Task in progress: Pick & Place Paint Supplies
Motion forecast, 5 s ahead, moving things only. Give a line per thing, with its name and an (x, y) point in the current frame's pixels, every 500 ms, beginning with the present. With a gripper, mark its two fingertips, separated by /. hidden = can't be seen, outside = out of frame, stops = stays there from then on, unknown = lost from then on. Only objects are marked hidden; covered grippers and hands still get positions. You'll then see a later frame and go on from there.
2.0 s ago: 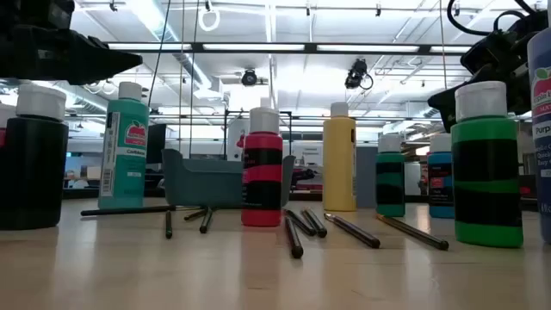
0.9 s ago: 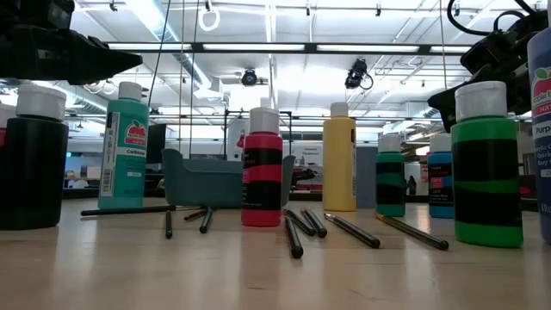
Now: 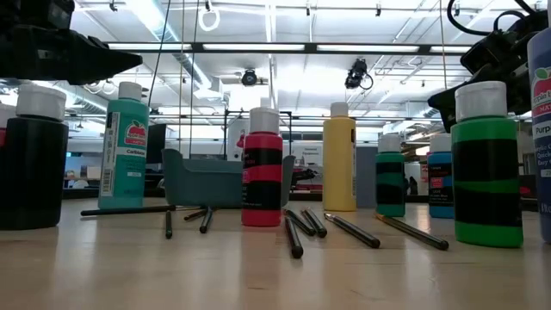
robot's left gripper: (142, 61)/(141, 61) (142, 61)/(141, 61) (142, 61)/(141, 61) (136, 51)/(134, 51) (123, 8)/(121, 8) (144, 35)/(144, 36) (140, 25)/(135, 23) (156, 35)/(145, 21) (168, 79)/(161, 69) (161, 102)/(156, 95) (161, 96)/(158, 91)
robot's right gripper: (431, 101)/(429, 103) (431, 101)/(429, 103) (431, 101)/(429, 103) (431, 101)/(429, 103) (427, 89)/(425, 90) outside/(443, 0) (427, 10)/(428, 11) (400, 22)/(400, 33) (393, 14)/(390, 26) (391, 8)/(388, 20) (391, 7)/(388, 19)

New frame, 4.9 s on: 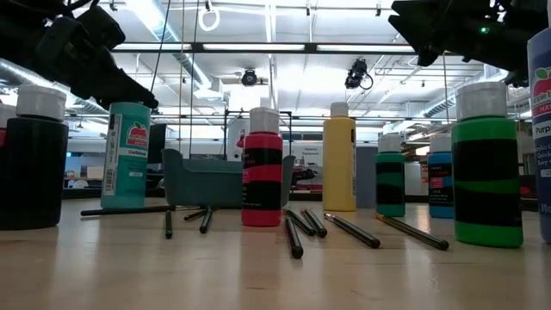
large turquoise paint bottle: (127, 148) (155, 139) (183, 129) (199, 128) (198, 140) (196, 152) stops
large yellow paint bottle: (339, 158) (339, 158) (339, 158) (339, 158) (339, 158) (339, 158) (339, 158) (339, 158) (332, 137) (321, 108) (273, 114)
robot's left gripper: (158, 103)/(155, 98) (173, 23)/(169, 14) (205, 54)/(206, 49) (213, 112)/(217, 109) (207, 126)/(213, 124) (210, 114)/(216, 113) (209, 91)/(214, 89) (207, 74)/(211, 73) stops
robot's right gripper: (391, 7)/(388, 19) (392, 5)/(389, 18) (389, 2)/(386, 16) (375, 2)/(373, 16) (332, 30)/(332, 42) (324, 83)/(321, 91) (328, 94)/(324, 102) (333, 106)/(330, 113) (334, 117)/(333, 119) (325, 60)/(323, 64) (304, 23)/(304, 28)

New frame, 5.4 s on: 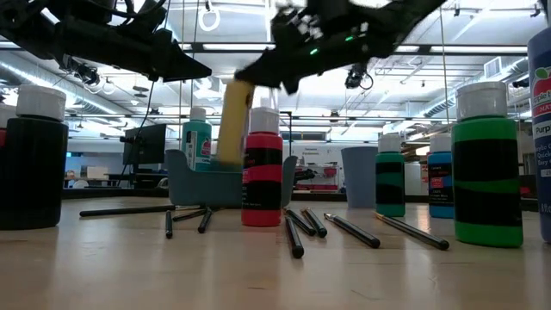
large yellow paint bottle: (235, 119) (230, 133) (224, 148) (222, 153) stops
large purple paint bottle: (546, 131) (546, 131) (546, 131) (546, 131) (546, 131) (546, 131) (546, 131) (544, 129) (531, 87) (419, 23) (310, 47)
green paint bottle with black tape: (486, 165) (486, 165) (486, 165) (486, 165) (486, 165) (486, 165) (486, 165) (486, 165) (467, 166) (441, 166) (436, 166)
black paintbrush with orange bristles: (412, 232) (412, 232) (412, 232) (412, 232) (412, 232) (412, 232) (412, 232) (412, 232) (411, 231) (400, 230) (393, 230)
robot's left gripper: (207, 73)/(211, 72) (209, 72)/(212, 71) (209, 74)/(212, 73) (208, 77)/(211, 76) (208, 80)/(211, 79) (212, 75)/(213, 69) (213, 69)/(214, 59) (213, 68)/(214, 58) stops
robot's right gripper: (236, 83)/(239, 87) (219, 121)/(224, 124) (221, 113)/(229, 118) (267, 60)/(267, 70) outside outside outside outside/(505, 27) outside outside outside

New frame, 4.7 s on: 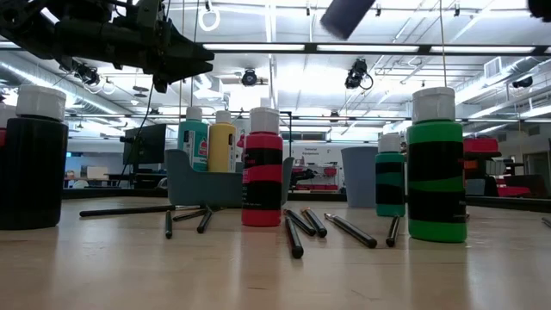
large purple paint bottle: (351, 7) (283, 73) (258, 128) (255, 155) stops
robot's right gripper: outside (282, 26)/(287, 33) (247, 92)/(254, 96) (247, 121)/(254, 125) (242, 120)/(250, 124) (239, 105)/(248, 110) (250, 87)/(254, 96) (248, 120)/(254, 128) (249, 143)/(257, 149) (252, 133)/(256, 138) (267, 119)/(274, 123)

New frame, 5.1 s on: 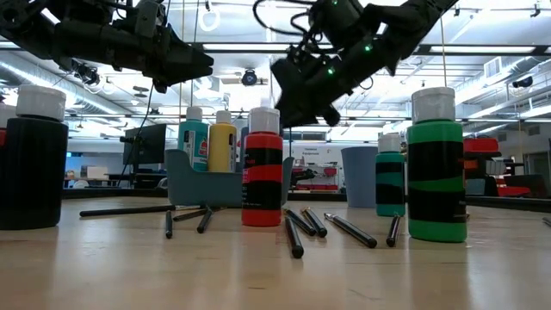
small teal paint bottle with black tape: (390, 176) (390, 176) (390, 176) (390, 176) (390, 176) (390, 176) (390, 176) (344, 146) (301, 122) (280, 115) (282, 140)
robot's right gripper: (268, 126)/(275, 129) (267, 157)/(275, 159) (261, 154)/(272, 156) (258, 105)/(266, 110) (326, 92)/(321, 100) (374, 139)/(365, 142) (379, 156)/(372, 155) (352, 141)/(349, 142) (282, 62)/(284, 66) (278, 95)/(281, 97) (278, 136)/(281, 136)

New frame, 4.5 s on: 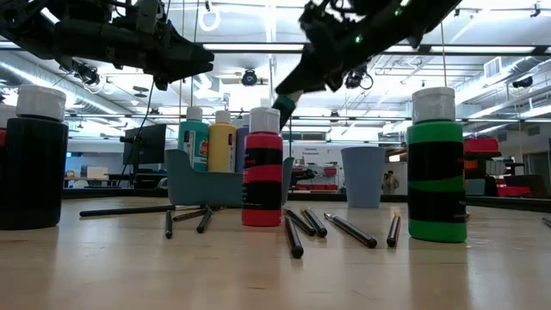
small teal paint bottle with black tape: (280, 115) (282, 140) (283, 161) hidden hidden hidden hidden hidden hidden hidden hidden
black paint bottle with white cap: (34, 158) (34, 158) (34, 158) (34, 158) (34, 158) (34, 158) (34, 158) (34, 158) (39, 159) (124, 116) (202, 122)
robot's left gripper: (213, 66)/(214, 58) (213, 68)/(214, 59) (213, 68)/(214, 60) (213, 68)/(214, 60) (211, 79)/(211, 71) (210, 73)/(205, 62) (139, 2)/outside (100, 33)/(36, 3) (93, 124)/(31, 101) (147, 84)/(123, 75) (228, 86)/(230, 81)
robot's right gripper: (278, 95)/(281, 97) (278, 136)/(281, 136) (280, 140)/(283, 142) (278, 138)/(282, 140) (276, 135)/(279, 137) (270, 95)/(269, 100) (264, 64)/(261, 73) (262, 61)/(262, 74) (260, 57)/(260, 70) (258, 54)/(258, 67) (257, 51)/(256, 64)

